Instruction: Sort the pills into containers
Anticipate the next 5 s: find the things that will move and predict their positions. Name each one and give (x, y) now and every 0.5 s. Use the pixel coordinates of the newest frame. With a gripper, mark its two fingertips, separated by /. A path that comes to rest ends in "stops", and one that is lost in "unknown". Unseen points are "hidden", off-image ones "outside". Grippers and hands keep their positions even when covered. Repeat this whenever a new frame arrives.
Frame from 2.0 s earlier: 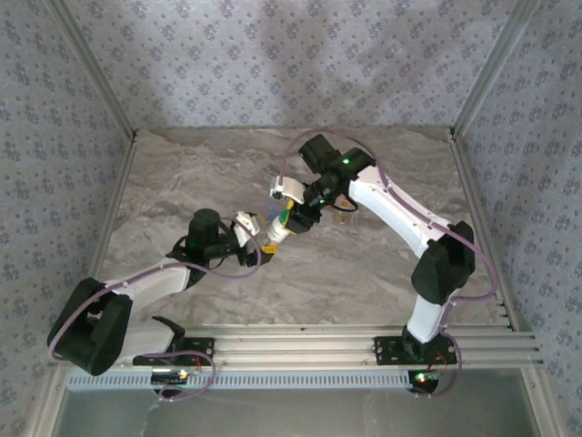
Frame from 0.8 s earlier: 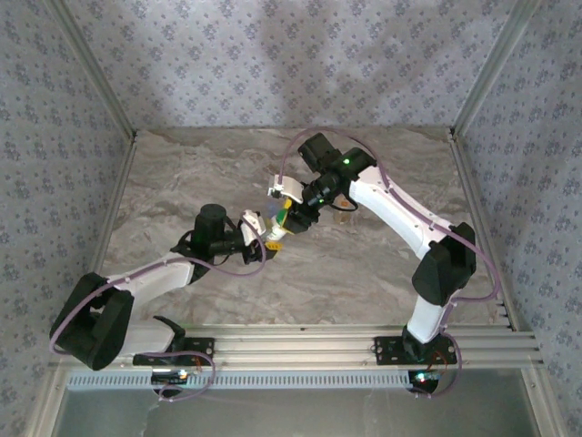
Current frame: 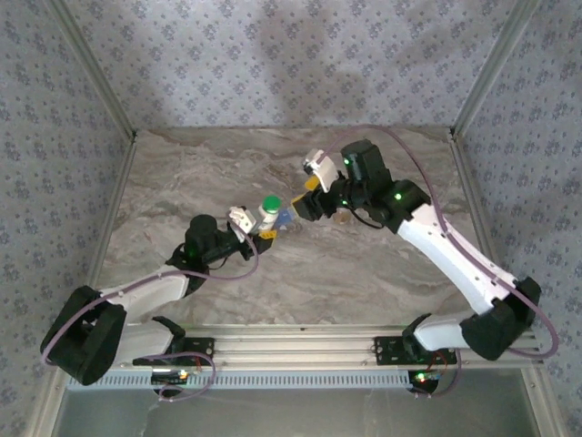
white pill bottle with green cap: (267, 214) (267, 208) (270, 207) (275, 208) (279, 209) (283, 210) (284, 209) (290, 212) (294, 210) (290, 210) (285, 210)
robot's left gripper: (266, 218)/(276, 231) (268, 210)/(278, 223) (274, 212)/(285, 224) (277, 208)/(288, 221) (283, 211)/(293, 224) (284, 214)/(294, 227) (285, 211)/(296, 223) (289, 216)/(299, 229) (288, 216)/(297, 230) (287, 213)/(297, 226) (285, 212)/(295, 225)
robot's right gripper: (293, 203)/(306, 187) (283, 182)/(297, 177) (272, 191)/(286, 187) (267, 193)/(280, 189) (270, 200)/(281, 194) (280, 201)/(287, 197) (282, 201)/(287, 198) (288, 198)/(289, 198) (303, 194)/(304, 194) (292, 195)/(293, 194) (274, 206)/(280, 202)

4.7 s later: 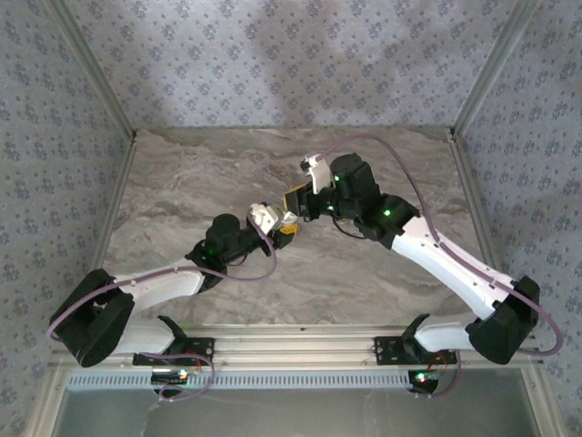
white pill bottle with green cap: (288, 210) (284, 209) (283, 212) (259, 219) (234, 226) (232, 228) (241, 227) (251, 230) (260, 230) (267, 226) (270, 223)
blue and clear pill organizer: hidden hidden (280, 218) (280, 220) (281, 221) (283, 223) (284, 227) (286, 230) stops
robot's left gripper: (286, 212)/(296, 225) (283, 211)/(294, 223) (276, 216)/(287, 229) (240, 225)/(254, 237) (219, 232)/(235, 241) (225, 238)/(240, 246) (234, 239)/(248, 246) (240, 244)/(254, 251) (249, 240)/(262, 248) stops
robot's right gripper: (283, 198)/(288, 195) (272, 205)/(279, 201) (270, 184)/(280, 178) (287, 166)/(301, 162) (282, 198)/(294, 194) (288, 209)/(299, 205) (292, 218)/(303, 216) (293, 224)/(304, 223) (314, 229)/(326, 225) (328, 224)/(342, 219) (329, 222)/(343, 217)

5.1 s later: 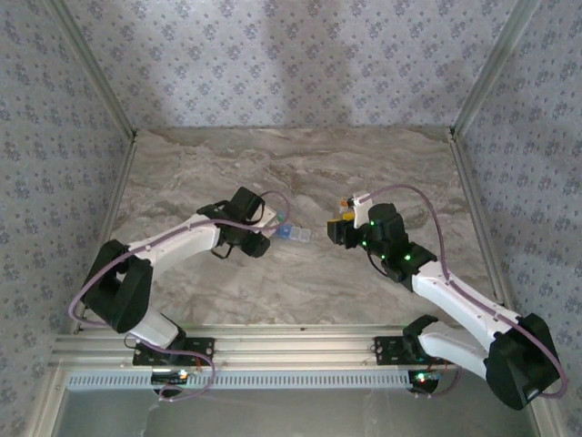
robot's left gripper: (251, 238)/(262, 247) (250, 236)/(261, 246) (252, 233)/(261, 245) (249, 230)/(257, 244) (251, 225)/(257, 239) (252, 223)/(256, 238) (250, 228)/(254, 242) (247, 225)/(253, 239) (249, 221)/(256, 235) (245, 227)/(251, 241) (246, 223)/(250, 238)

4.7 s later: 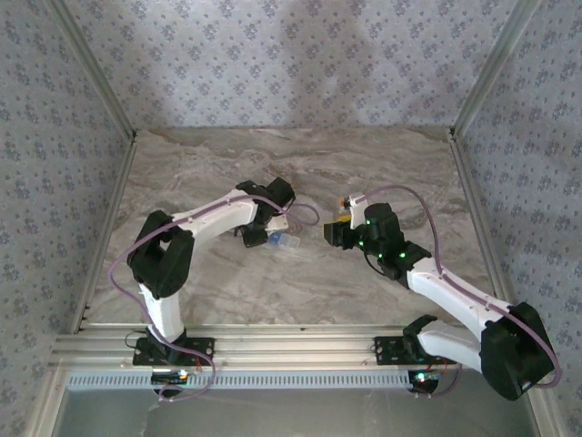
white pill bottle with green cap: hidden hidden hidden hidden hidden hidden hidden hidden (260, 218) (269, 209) (274, 206)
blue and clear pill organizer: (279, 238) (279, 238) (278, 238) (277, 239) (275, 240) (262, 242) (255, 243) (252, 244) (255, 244) (257, 244) hidden
robot's left gripper: (246, 224)/(250, 239) (246, 223)/(250, 238) (240, 224)/(243, 240) (239, 229)/(242, 244) (239, 223)/(240, 239) (236, 221)/(236, 237) (228, 229)/(231, 245) (229, 229)/(236, 244) (245, 228)/(257, 240) (262, 216)/(274, 229) (269, 214)/(280, 226)
robot's right gripper: (325, 225)/(339, 220) (325, 225)/(338, 220) (324, 226)/(338, 221) (324, 226)/(338, 221) (324, 226)/(338, 221) (323, 226)/(337, 222) (323, 227)/(337, 222) (322, 229)/(335, 225) (306, 221)/(318, 215) (271, 217)/(280, 210) (268, 214)/(278, 208)

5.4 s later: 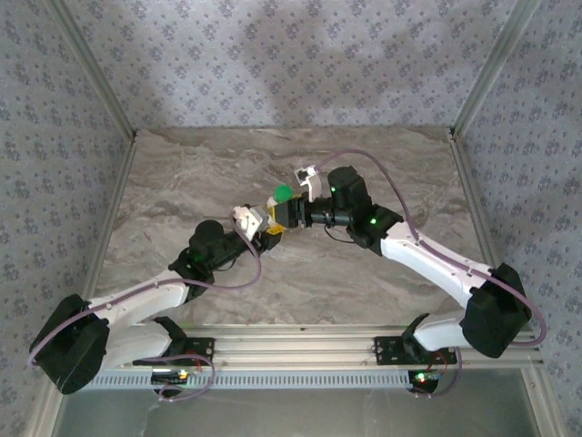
white pill bottle with green cap: (278, 205) (281, 204) (284, 208) (300, 209) hidden (346, 231) stops
robot's left gripper: (273, 212)/(284, 225) (276, 212)/(287, 225) (279, 214)/(290, 228) (239, 198)/(270, 218) (210, 203)/(243, 206) (219, 207)/(252, 210) (225, 202)/(257, 204) (268, 201)/(293, 205) (311, 212)/(330, 215) (324, 214)/(337, 216) (328, 219)/(340, 220)
robot's right gripper: (269, 211)/(280, 206) (272, 210)/(281, 207) (273, 212)/(282, 209) (317, 203)/(332, 198) (368, 215)/(384, 214) (339, 225)/(354, 224) (329, 228)/(359, 227) (341, 220)/(372, 220) (346, 224)/(368, 224) (345, 219)/(363, 221) (347, 220)/(360, 222)

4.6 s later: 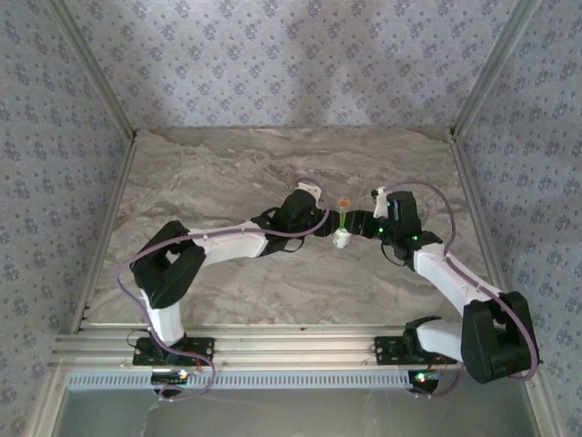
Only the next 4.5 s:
robot's left gripper: (324, 216)/(337, 218) (330, 219)/(341, 220) (334, 221)/(343, 221) (338, 221)/(342, 221) (339, 223)/(344, 223) (332, 219)/(344, 219) (315, 220)/(328, 221) (308, 222)/(321, 222) (309, 222)/(322, 223) (312, 228)/(324, 228)
robot's right gripper: (346, 218)/(363, 219) (347, 220)/(360, 222) (348, 221)/(359, 223) (348, 220)/(357, 221) (350, 221)/(362, 223) (349, 218)/(362, 218) (337, 216)/(349, 214) (342, 217)/(354, 214) stops

